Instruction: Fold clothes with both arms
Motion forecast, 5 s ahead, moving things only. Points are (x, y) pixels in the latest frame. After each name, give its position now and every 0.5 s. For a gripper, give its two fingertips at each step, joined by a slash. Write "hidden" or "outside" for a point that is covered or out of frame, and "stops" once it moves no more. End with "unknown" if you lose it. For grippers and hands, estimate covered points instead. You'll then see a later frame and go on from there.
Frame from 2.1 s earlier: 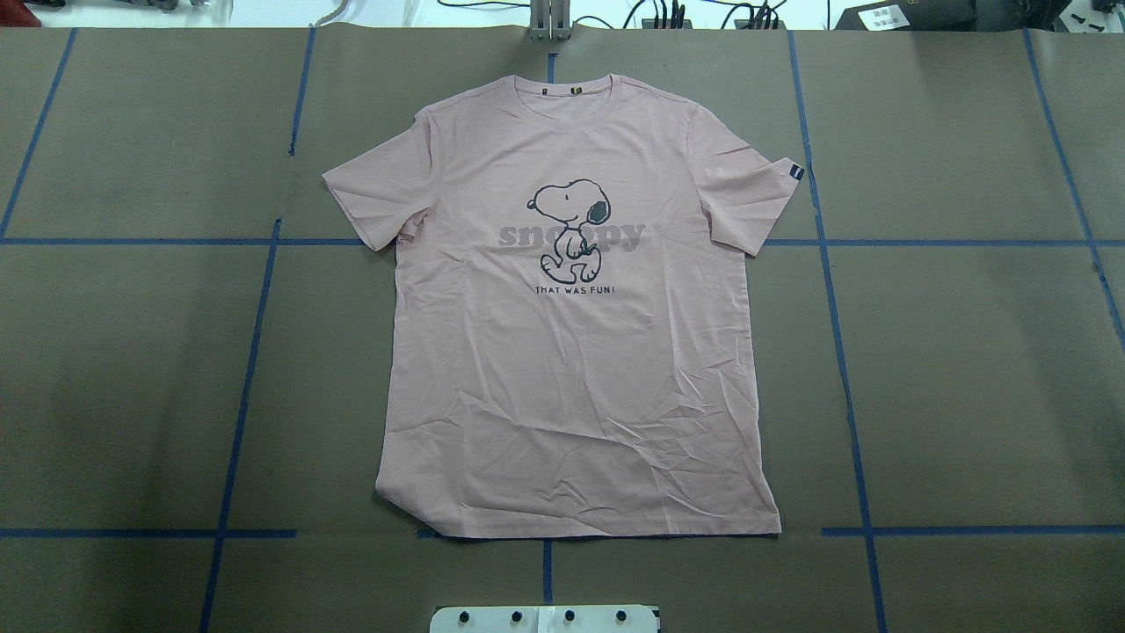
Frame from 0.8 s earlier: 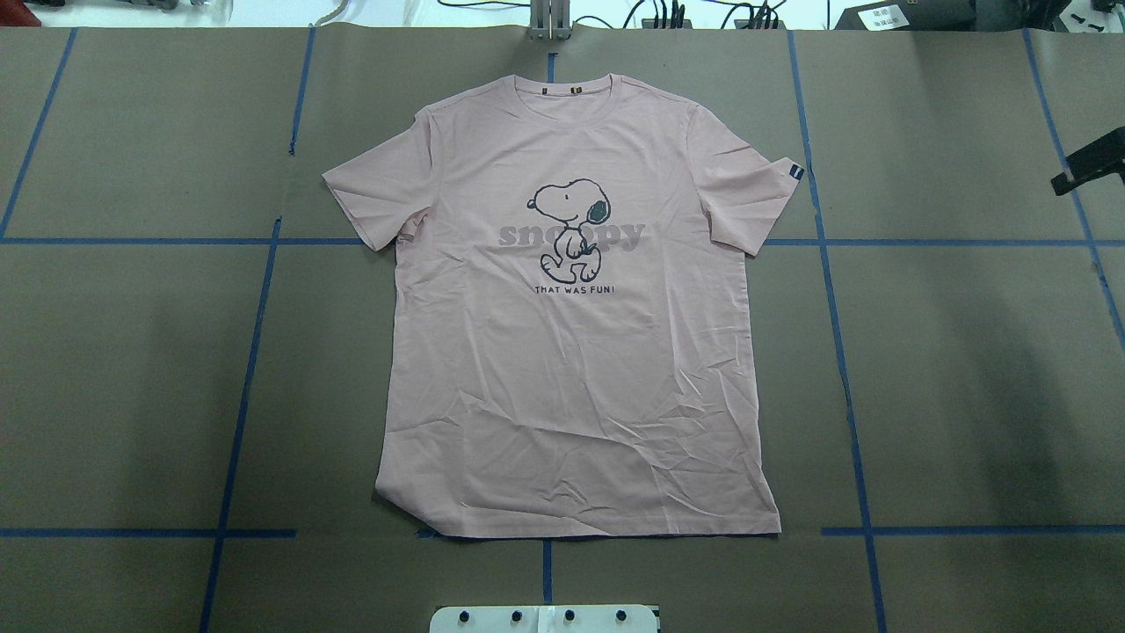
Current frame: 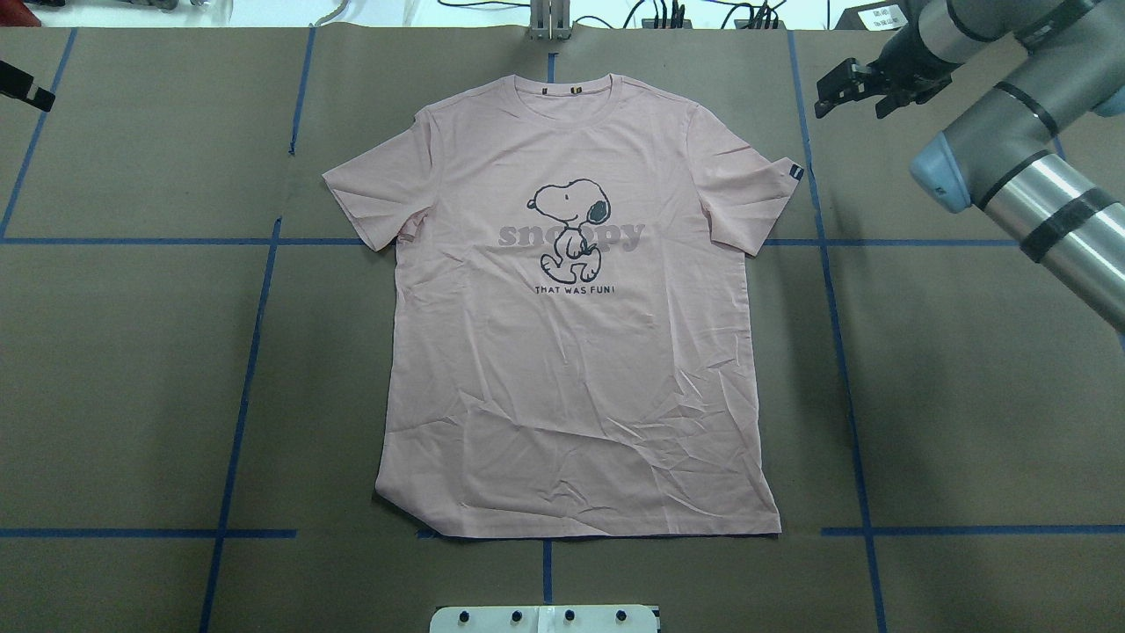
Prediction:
robot's left gripper: outside/(50, 106) (32, 78)/(91, 92) (36, 74)/(96, 88) (36, 75)/(96, 88) (35, 77)/(95, 91) (34, 79)/(94, 93) (33, 80)/(93, 94) (32, 80)/(92, 94) (32, 80)/(92, 94) (33, 78)/(93, 92) (44, 76)/(105, 87)
robot's right gripper: (817, 114)/(873, 114) (754, 134)/(806, 131) (762, 154)/(814, 149) (769, 165)/(820, 160) (766, 174)/(813, 169) (776, 175)/(793, 173) (770, 166)/(771, 166) (714, 166)/(715, 166) (658, 152)/(660, 152) (637, 136)/(639, 136) (612, 141)/(645, 137)

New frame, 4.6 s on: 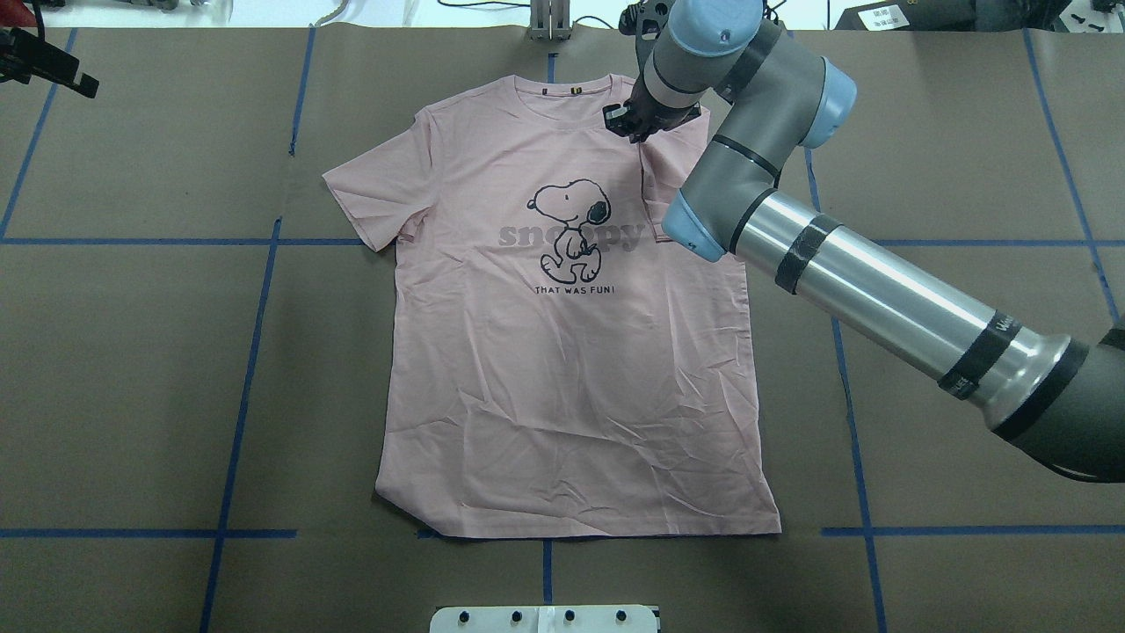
robot's left gripper: (34, 77)/(94, 91) (61, 78)/(123, 86) (194, 121)/(258, 116) (271, 159)/(330, 147) (305, 180)/(362, 170) (309, 181)/(361, 172) (320, 180)/(354, 175) (344, 174)/(344, 174) (367, 153)/(367, 153) (478, 162)/(478, 161) (497, 176)/(512, 170)
robot's right gripper: (634, 138)/(636, 137) (603, 139)/(650, 136) (627, 147)/(694, 149) (700, 180)/(774, 186) (711, 186)/(785, 193) (710, 188)/(785, 195) (710, 189)/(785, 196) (715, 193)/(790, 200) (720, 201)/(793, 208) stops

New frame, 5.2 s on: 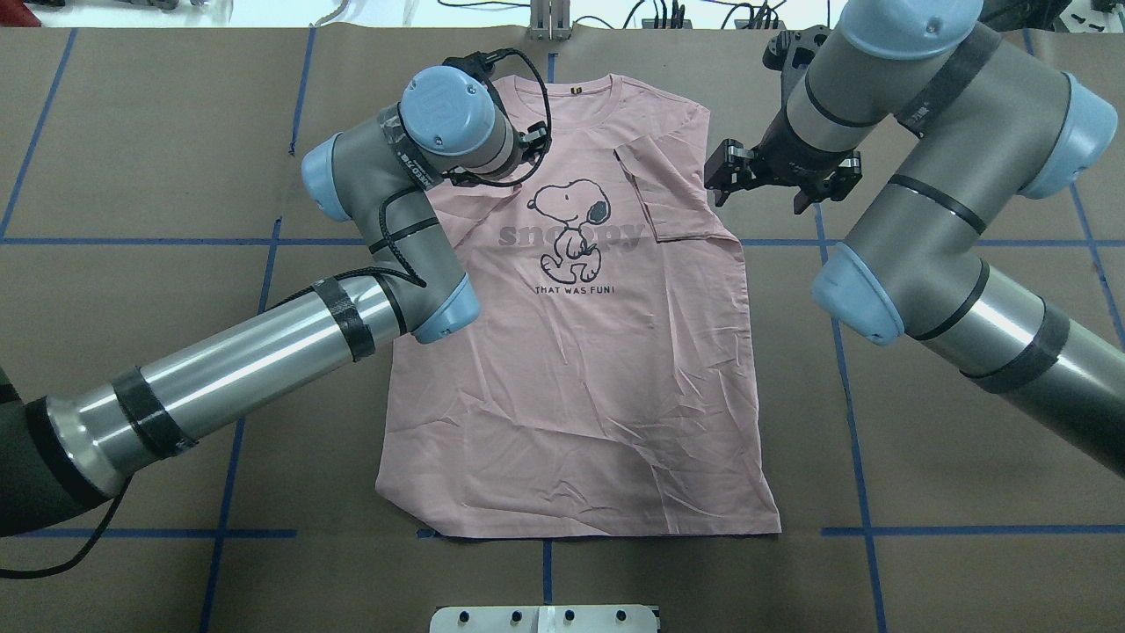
robot's left gripper: (499, 174)/(527, 161) (466, 207)/(526, 185) (368, 248)/(438, 236) (344, 260)/(415, 250) (346, 260)/(418, 250) (348, 260)/(420, 249) (349, 259)/(421, 249) (348, 259)/(420, 249) (348, 260)/(420, 250) (353, 316)/(424, 298) (372, 433)/(439, 405)
robot's right gripper: (719, 201)/(791, 208) (725, 230)/(798, 239) (726, 331)/(794, 344) (714, 443)/(782, 453) (716, 489)/(785, 498) (728, 502)/(797, 511) (736, 513)/(801, 521) (750, 525)/(773, 527) (757, 520)/(758, 520) (752, 500)/(754, 500) (749, 483)/(751, 483)

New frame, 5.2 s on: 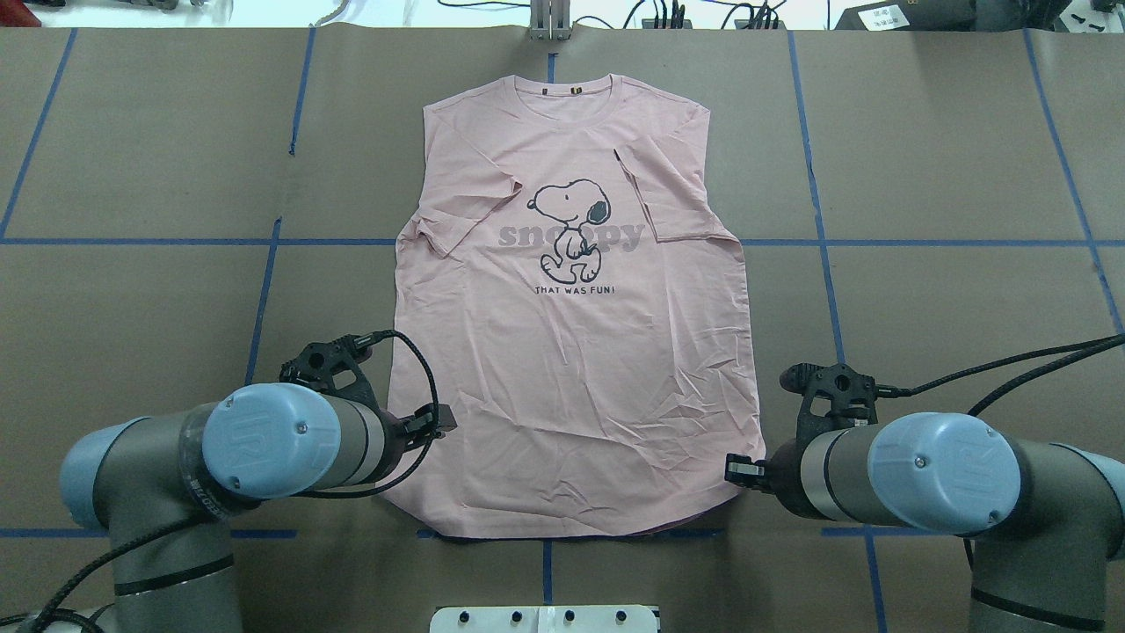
pink Snoopy T-shirt: (569, 318) (569, 318) (569, 318) (569, 318) (569, 318) (569, 319) (569, 320) (568, 332) (582, 403) (578, 392) (574, 354)
robot's left gripper: (373, 459)/(439, 429) (364, 483)/(429, 453) (365, 500)/(430, 470) (369, 513)/(430, 485) (398, 507)/(413, 500) (410, 505)/(410, 505) (409, 504)/(409, 504) (394, 534)/(394, 534) (388, 598)/(388, 598) (382, 545)/(382, 545) (378, 410)/(378, 410)
robot's right gripper: (748, 479)/(750, 480) (746, 477)/(748, 478) (746, 477)/(747, 478) (747, 477)/(748, 477) (747, 477)/(748, 477) (747, 474)/(749, 474) (750, 478)/(751, 478) (758, 517)/(760, 518) (800, 607)/(802, 607) (756, 526)/(758, 527) (740, 337)/(742, 338)

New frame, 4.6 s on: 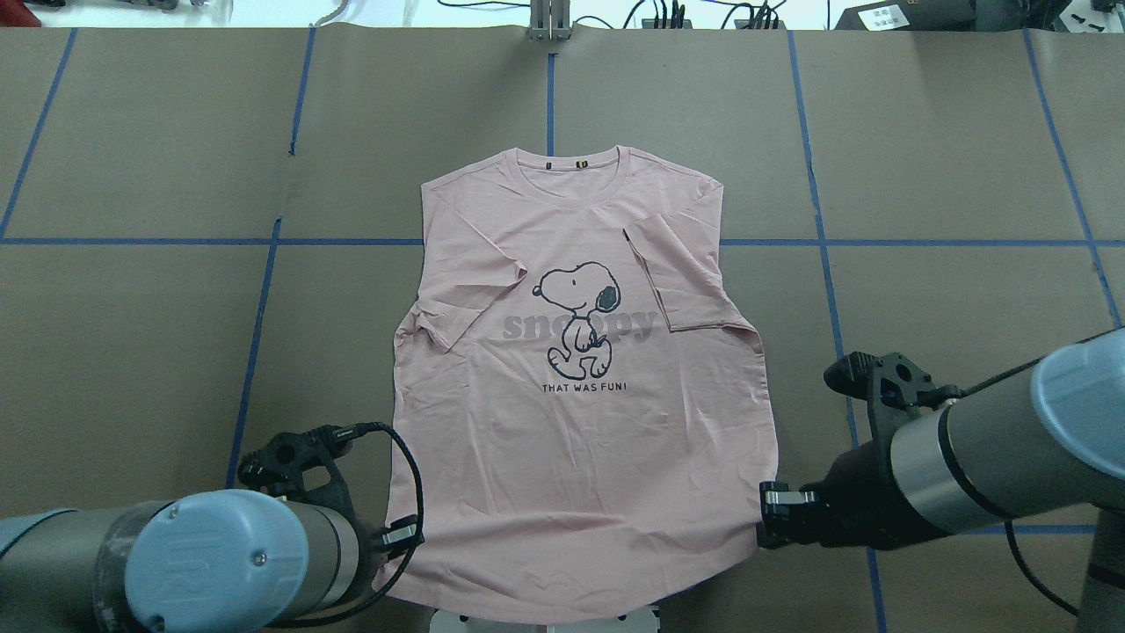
pink Snoopy T-shirt: (577, 387) (573, 344) (570, 300) (570, 283) (571, 276) (572, 268) stops
robot's left gripper: (379, 509)/(379, 509) (381, 383)/(381, 383) (396, 263)/(396, 263) (400, 201)/(400, 200) (404, 185)/(404, 185) (399, 178)/(400, 178) (411, 171)/(412, 171) (406, 171)/(426, 162) (384, 168)/(441, 143) stops
robot's right gripper: (742, 483)/(744, 484) (747, 300)/(749, 301) (716, 211)/(718, 212) (718, 176)/(719, 177) (715, 150)/(716, 150) (714, 133)/(715, 134) (703, 135)/(706, 137) (693, 141)/(718, 151) (702, 159)/(758, 182) (708, 250)/(767, 267) (714, 305)/(771, 318)

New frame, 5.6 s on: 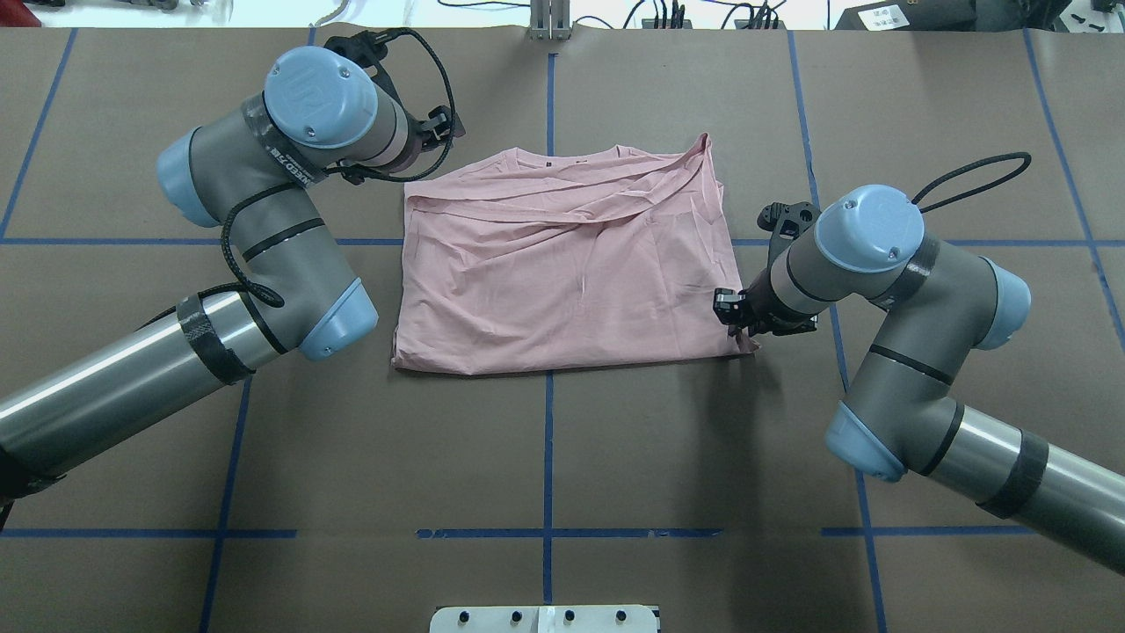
pink Snoopy T-shirt: (571, 265) (579, 277) (588, 300) (600, 347) (613, 393) (615, 403) (615, 403) (616, 403) (598, 393) (561, 358) (545, 336)
robot's left gripper: (388, 169)/(447, 142) (389, 168)/(448, 142) (377, 174)/(435, 148) (373, 189)/(432, 164) (390, 280)/(447, 249) (402, 347)/(457, 314) (404, 372)/(456, 341) (423, 364)/(440, 355) (421, 329)/(422, 328) (411, 238)/(412, 237) (445, 148)/(446, 147)
robot's right gripper: (730, 330)/(745, 333) (743, 368)/(745, 369) (719, 532)/(720, 533) (673, 610)/(705, 613) (635, 527)/(707, 538) (627, 478)/(700, 494) (618, 471)/(692, 487) (617, 470)/(691, 486) (618, 467)/(692, 483) (625, 445)/(698, 463) (634, 420)/(706, 440)

